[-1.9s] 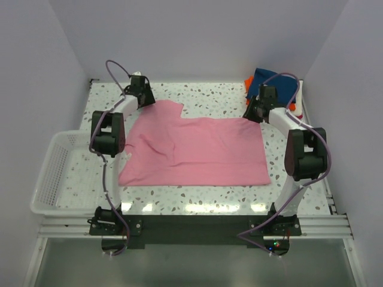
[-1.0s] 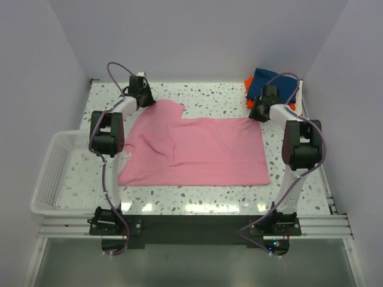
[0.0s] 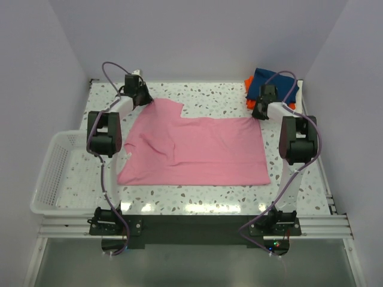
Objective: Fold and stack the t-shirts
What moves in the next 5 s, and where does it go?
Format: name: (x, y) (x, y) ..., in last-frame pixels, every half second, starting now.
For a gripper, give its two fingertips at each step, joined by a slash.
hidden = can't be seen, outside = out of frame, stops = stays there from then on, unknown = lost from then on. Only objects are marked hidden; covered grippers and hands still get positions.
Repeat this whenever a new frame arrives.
pink t-shirt: (192, 148) (190, 146) (192, 144) (194, 147) (193, 155) stops
robot's left gripper: (152, 99)/(152, 99) (149, 93)/(149, 93) (145, 91)/(145, 91) (140, 103)/(140, 103) (135, 119)/(135, 119) (134, 129)/(134, 129) (134, 147)/(134, 147) (133, 148)/(133, 148) (133, 149)/(133, 149) stops
robot's right gripper: (256, 117)/(257, 117) (259, 114)/(259, 114) (265, 115)/(265, 115) (266, 126)/(266, 126) (267, 138)/(267, 138) (267, 145)/(267, 145) (267, 152)/(267, 152) (267, 150)/(267, 150) (265, 151)/(268, 154) (261, 155)/(265, 158) (260, 157)/(261, 158)

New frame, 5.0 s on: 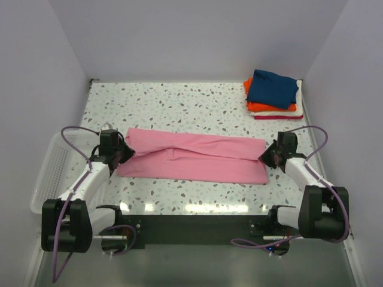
pink t-shirt: (193, 157) (193, 156) (193, 145) (193, 146) (192, 150) (193, 155) stops
robot's left gripper: (134, 152)/(134, 152) (136, 128)/(136, 128) (141, 97)/(141, 97) (142, 97)/(142, 97) (139, 116)/(139, 116) (134, 128)/(134, 128) (133, 138)/(133, 138) (133, 147)/(133, 147) (131, 155)/(136, 151) (131, 143)/(136, 139) (146, 151)/(150, 148)
robot's right gripper: (259, 158)/(260, 158) (261, 134)/(261, 134) (261, 117)/(261, 117) (261, 119)/(261, 119) (262, 132)/(262, 132) (263, 141)/(263, 141) (262, 151)/(262, 151) (262, 154)/(262, 154) (261, 153)/(267, 157) (248, 147)/(254, 150) (252, 153)/(256, 156)

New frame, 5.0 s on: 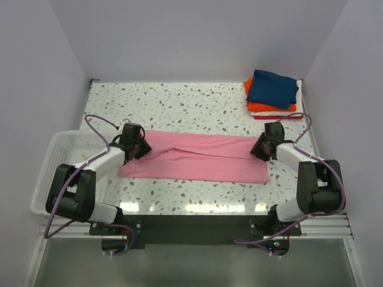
pink t-shirt: (194, 157) (197, 154) (200, 143) (200, 143) (200, 141) (200, 141) (183, 144) (176, 145) stops
robot's left gripper: (146, 151)/(150, 148) (151, 139)/(155, 136) (160, 109)/(168, 106) (162, 101)/(173, 96) (155, 114)/(160, 110) (151, 122)/(156, 119) (144, 108)/(154, 102) (146, 95)/(158, 89) (155, 132)/(160, 129) (170, 173)/(170, 173) (175, 194)/(175, 194)
robot's right gripper: (252, 153)/(257, 156) (253, 158)/(257, 161) (231, 145)/(238, 146) (232, 152)/(240, 152) (233, 159)/(243, 158) (230, 168)/(240, 167) (190, 183)/(200, 182) (172, 174)/(182, 173) (196, 178)/(205, 177) (207, 189)/(213, 187) (212, 191)/(216, 190)

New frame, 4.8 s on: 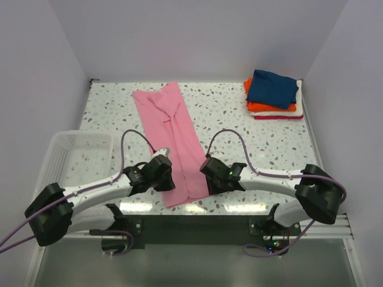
robot's left gripper: (174, 186)/(174, 186) (174, 198)/(174, 198) (171, 201)/(173, 202) (170, 199)/(171, 199) (165, 209)/(165, 209) (164, 209)/(164, 209) (163, 205)/(169, 204) (158, 212)/(165, 210) (161, 212)/(169, 209) (164, 211)/(169, 209) (168, 203)/(169, 203)
robot's right gripper: (210, 191)/(216, 190) (213, 192)/(217, 191) (216, 193)/(222, 192) (207, 189)/(212, 188) (191, 196)/(195, 194) (191, 203)/(195, 201) (195, 195)/(203, 192) (212, 191)/(219, 190) (212, 194)/(219, 194) (210, 195)/(215, 195) (210, 191)/(210, 191)

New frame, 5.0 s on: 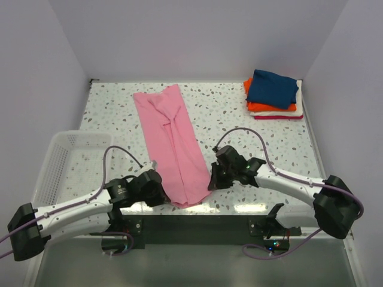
pink t-shirt: (173, 146) (171, 136) (169, 130) (168, 126) (168, 125) (168, 125) (168, 125) (172, 130) (181, 143) (190, 159) (187, 163)
robot's left gripper: (169, 201)/(170, 201) (165, 173)/(165, 173) (156, 148)/(156, 148) (152, 137)/(153, 136) (149, 135)/(150, 135) (144, 128)/(151, 122) (166, 136)/(169, 134) (173, 143)/(176, 141) (186, 161)/(189, 160) (188, 183)/(192, 182) (179, 179)/(187, 178)
robot's right gripper: (209, 188)/(209, 188) (190, 158)/(190, 158) (189, 134)/(189, 134) (191, 123)/(191, 123) (189, 118)/(189, 118) (192, 113)/(200, 116) (184, 128)/(194, 128) (195, 145)/(205, 143) (208, 166)/(218, 165) (218, 192)/(229, 190) (210, 154)/(222, 155)

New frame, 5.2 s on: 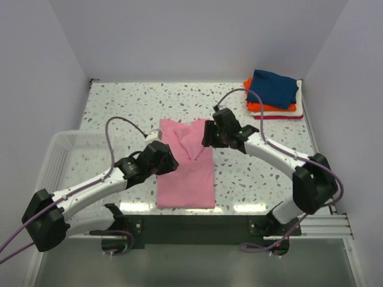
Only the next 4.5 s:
robot's left gripper: (170, 166)/(178, 164) (159, 160)/(167, 157) (160, 159)/(168, 156) (160, 160)/(168, 158) (160, 160)/(168, 158) (160, 162)/(168, 159) stops
robot's right gripper: (203, 143)/(213, 144) (193, 138)/(201, 138) (183, 128)/(191, 128) (176, 127)/(185, 126) (174, 132)/(182, 132) (171, 133)/(179, 133) (178, 124)/(185, 124) (180, 126)/(184, 126) stops

